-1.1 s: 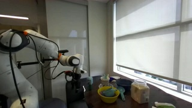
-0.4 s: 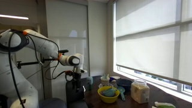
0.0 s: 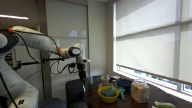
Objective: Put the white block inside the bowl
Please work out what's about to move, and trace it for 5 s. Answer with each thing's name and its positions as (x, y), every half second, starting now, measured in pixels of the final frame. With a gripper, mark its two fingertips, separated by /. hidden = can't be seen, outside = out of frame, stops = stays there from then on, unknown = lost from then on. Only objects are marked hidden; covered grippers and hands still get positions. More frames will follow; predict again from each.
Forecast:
gripper: (84, 83)/(82, 81) (91, 71)/(86, 71) (111, 70)/(103, 70) (113, 72)/(108, 71) (118, 75)/(113, 73) (124, 78)/(120, 75) (140, 96)/(131, 90) (147, 103)/(133, 95) (161, 102)/(144, 96) (156, 106)/(140, 102) (159, 107)/(142, 103)

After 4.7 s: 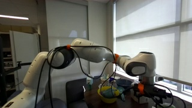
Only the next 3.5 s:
white block: (154, 107) (154, 107) (154, 107) (149, 104) (139, 96) (133, 90) (128, 84) (125, 81)
gripper: (156, 107)/(140, 102) outside/(144, 105) outside outside/(151, 107) (139, 99)/(134, 97) (127, 81)/(123, 81) (125, 71)/(122, 72) (127, 71)/(121, 73)

